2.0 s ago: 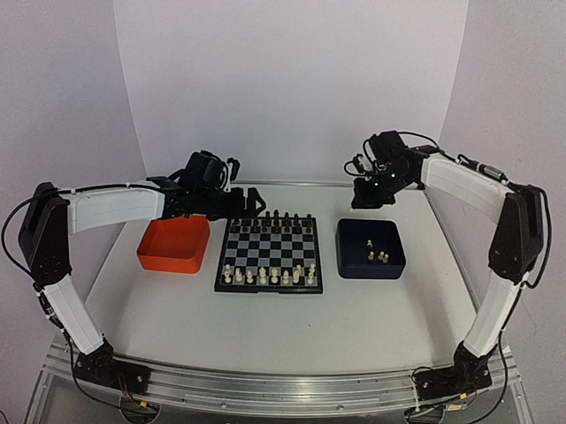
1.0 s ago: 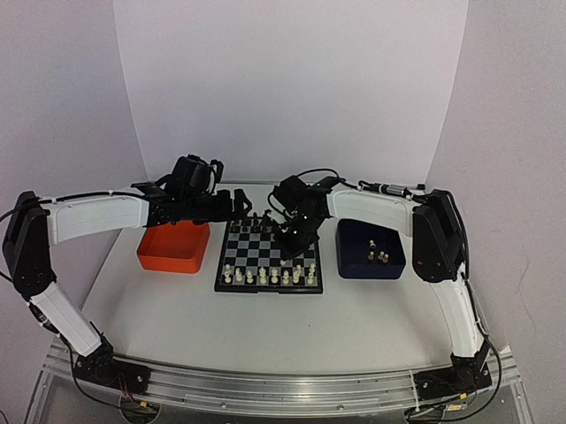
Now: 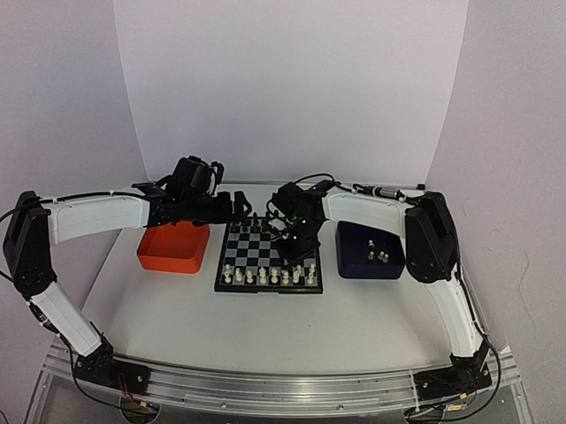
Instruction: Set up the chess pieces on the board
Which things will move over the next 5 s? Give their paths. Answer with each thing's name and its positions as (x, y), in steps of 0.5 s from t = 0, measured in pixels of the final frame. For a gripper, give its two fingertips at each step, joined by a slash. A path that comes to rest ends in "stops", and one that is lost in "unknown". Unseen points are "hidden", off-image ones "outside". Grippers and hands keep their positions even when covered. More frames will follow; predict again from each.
white pawn: (371, 244) (371, 244) (371, 244) (371, 244) (371, 244) hidden hidden hidden (291, 206) (289, 206) (274, 220)
robot's left gripper: (218, 214)/(250, 209) (219, 214)/(250, 210) (219, 214)/(251, 210) (220, 217)/(251, 212) (219, 217)/(251, 211) (221, 211)/(252, 205) (255, 192)/(278, 185) (279, 203)/(290, 199) (286, 202)/(290, 200) (288, 202)/(289, 201) (272, 207)/(273, 207)
robot's right gripper: (284, 267)/(291, 264) (284, 253)/(298, 245) (360, 228)/(380, 226) (365, 240)/(380, 241) (369, 246)/(377, 246) (371, 245)/(373, 245) (329, 226)/(331, 225) (296, 213)/(297, 212) (290, 211)/(291, 210) (289, 212)/(291, 210) (298, 237)/(314, 222)

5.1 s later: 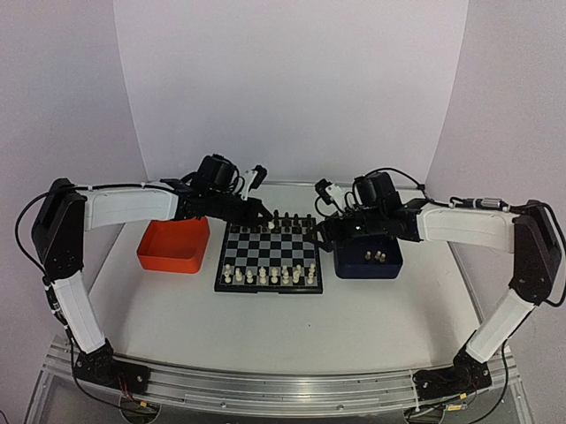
white pawn: (271, 224) (273, 254) (275, 259) (275, 265) stops
white pawn: (368, 256) (368, 256) (368, 256) (368, 256) (368, 256) (368, 256) (368, 256) (368, 256) (368, 256) (368, 256) (366, 239)
robot's left gripper: (269, 219)/(271, 219) (272, 247)/(274, 248) (274, 253)/(276, 254) (275, 261)/(276, 262) (274, 262)/(276, 264) (274, 260)/(279, 264) (263, 220)/(292, 232) (245, 181)/(279, 185) (244, 188)/(278, 190) (241, 193)/(275, 195) (245, 194)/(279, 198)
robot's right gripper: (307, 236)/(327, 222) (328, 223)/(354, 213) (330, 222)/(357, 213) (331, 223)/(358, 214) (333, 222)/(361, 213) (334, 221)/(362, 212) (344, 224)/(374, 218) (364, 243)/(387, 246) (360, 249)/(372, 250) (365, 254)/(370, 254) (367, 240)/(368, 240)

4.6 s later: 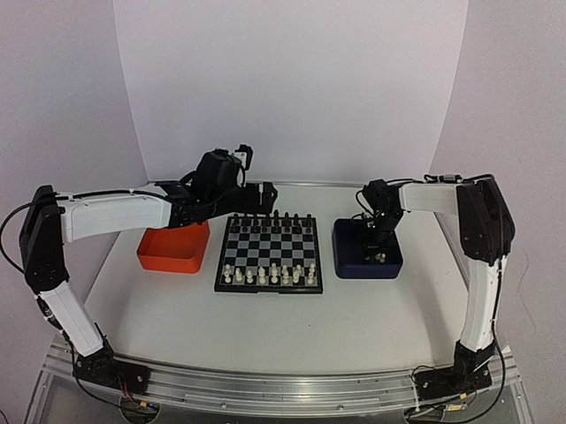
white pawn: (368, 256) (365, 235) (297, 229) (262, 254) (264, 263) (265, 267) stops
robot's left gripper: (241, 193)/(275, 195) (247, 194)/(281, 199) (229, 204)/(263, 205) (203, 211)/(237, 206) (201, 215)/(235, 209) (202, 215)/(236, 209) (203, 219)/(236, 212) (203, 219)/(237, 213) (206, 215)/(239, 208) (206, 203)/(239, 195) (221, 186)/(253, 181)
robot's right gripper: (367, 255)/(368, 255) (365, 234)/(366, 234) (296, 223)/(297, 222) (261, 253)/(262, 253) (265, 262)/(266, 261) (266, 267)/(267, 266) (264, 267)/(266, 266) (260, 270)/(268, 264) (257, 251)/(274, 237) (330, 213)/(356, 206) (367, 251)/(388, 250)

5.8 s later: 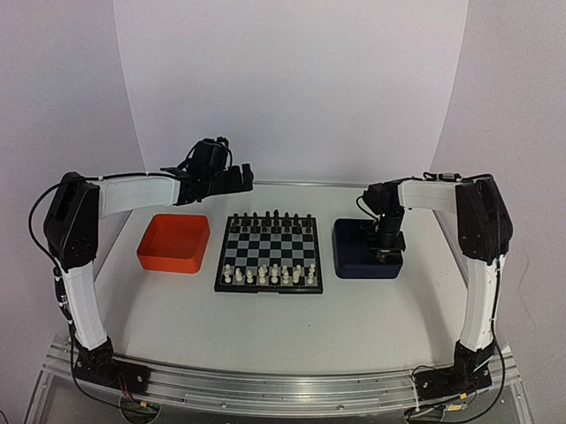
white pawn: (382, 258) (378, 258) (371, 249) (363, 237) (343, 228) (317, 225) (312, 225) (308, 223) (305, 221) (303, 218) (301, 214)
robot's left gripper: (220, 182)/(251, 177) (222, 181)/(253, 177) (223, 182)/(254, 178) (237, 185)/(265, 183) (282, 177)/(297, 179) (311, 217)/(317, 225) (300, 226)/(303, 228) (300, 221)/(300, 221) (301, 218)/(301, 218) (301, 218)/(301, 218) (300, 214)/(300, 214)
robot's right gripper: (373, 262)/(387, 263) (372, 262)/(381, 262) (375, 260)/(377, 260) (364, 241)/(366, 241) (335, 230)/(335, 230) (314, 230)/(314, 230) (314, 229)/(314, 228) (308, 231)/(308, 229) (306, 228)/(306, 227) (303, 224)/(303, 223) (301, 225)/(303, 219)

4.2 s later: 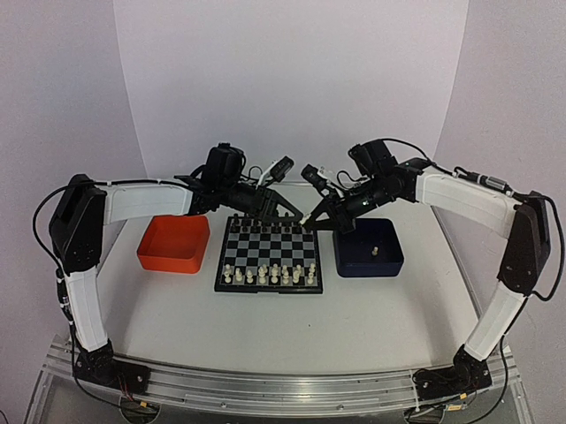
white pawn: (304, 219) (303, 218) (295, 202) (281, 176) (274, 165) (273, 163) (274, 165) (275, 168) (270, 198) (258, 237) (250, 256)
robot's left gripper: (301, 218)/(301, 217) (300, 218)/(300, 218) (295, 210)/(295, 210) (276, 180)/(277, 180) (271, 171)/(271, 171) (271, 169)/(271, 168) (271, 170)/(271, 170) (272, 172)/(272, 171) (242, 189)/(258, 181) (190, 198)/(218, 186) (188, 202)/(217, 190)
robot's right gripper: (305, 226)/(306, 225) (302, 224)/(303, 223) (300, 226)/(303, 218) (298, 194)/(307, 191) (286, 168)/(288, 169) (278, 163)/(280, 164) (277, 160)/(278, 161) (275, 162)/(275, 162) (274, 187)/(274, 187) (252, 244)/(252, 243) (249, 250)/(249, 249)

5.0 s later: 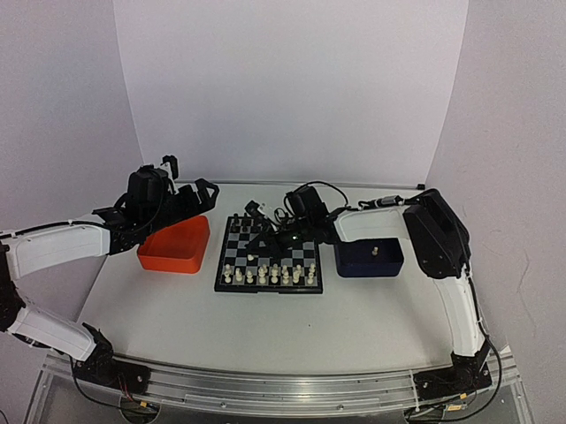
white pawn: (250, 256) (250, 262) (250, 265) stops
robot's left gripper: (188, 202)/(217, 190) (187, 204)/(216, 191) (187, 205)/(216, 193) (187, 204)/(215, 191) (186, 204)/(215, 190) (186, 204)/(215, 190) (186, 203)/(215, 191) (190, 201)/(219, 190) (197, 195)/(226, 185) (203, 195)/(232, 186) (204, 196)/(233, 187)
robot's right gripper: (248, 250)/(248, 250) (248, 258)/(249, 257) (248, 260)/(249, 259) (248, 261)/(249, 259) (248, 263)/(249, 261) (247, 266)/(250, 260) (246, 264)/(250, 258) (257, 212)/(270, 204) (347, 216)/(370, 224) (368, 251)/(384, 252) (374, 255)/(379, 255)

